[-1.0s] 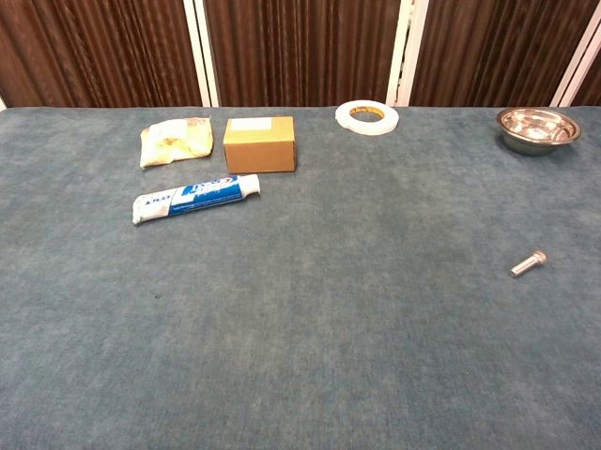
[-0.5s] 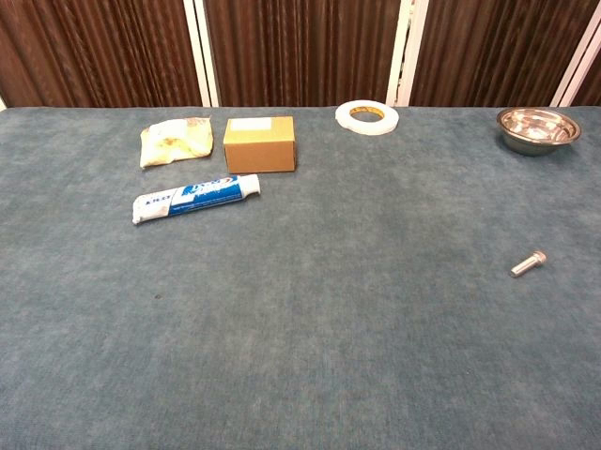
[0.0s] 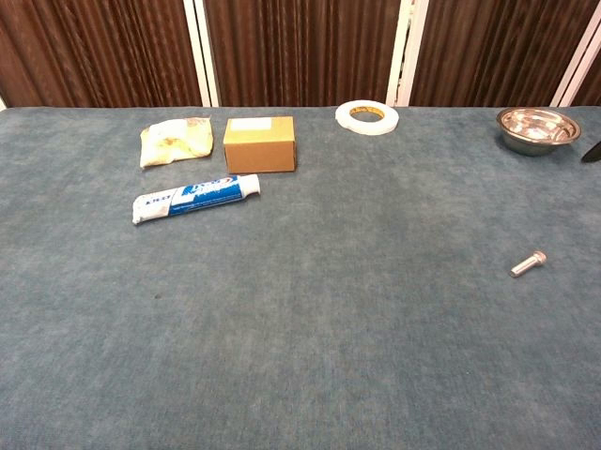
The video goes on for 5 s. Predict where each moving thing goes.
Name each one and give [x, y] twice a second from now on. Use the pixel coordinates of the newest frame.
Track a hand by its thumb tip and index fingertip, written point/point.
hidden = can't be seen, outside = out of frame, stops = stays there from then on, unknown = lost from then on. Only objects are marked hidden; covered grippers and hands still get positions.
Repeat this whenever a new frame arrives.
silver metal bolt: [529, 263] [529, 263] [529, 263] [529, 263] [529, 263] [530, 265] [533, 267] [534, 263] [528, 255] [523, 254] [520, 249]
right robot hand: [599, 234]/[583, 160] [572, 266]/[545, 239] [556, 278]/[528, 250] [544, 282]/[518, 255] [535, 284]/[510, 258] [528, 285]/[510, 265] [524, 281]/[517, 270] [525, 272]/[520, 262] [524, 261]/[519, 250] [523, 255]/[518, 243] [522, 247]/[518, 236]

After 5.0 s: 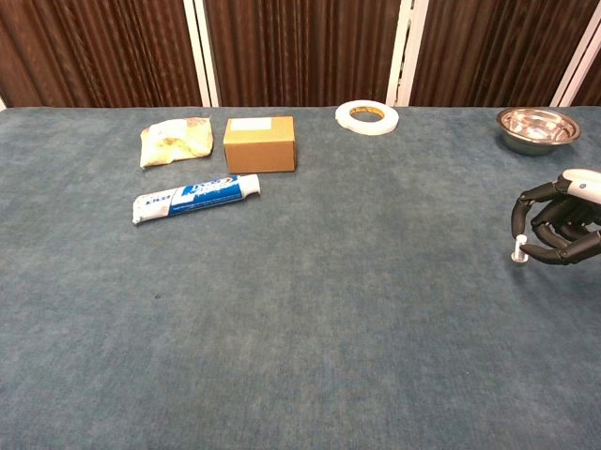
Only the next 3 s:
silver metal bolt: [520, 249] [513, 252] [512, 262] [516, 266] stops
right robot hand: [522, 247]/[518, 236] [517, 247]/[513, 239] [516, 256]/[512, 247] [521, 261]/[517, 253] [534, 258]/[512, 243] [573, 254]/[536, 157] outside

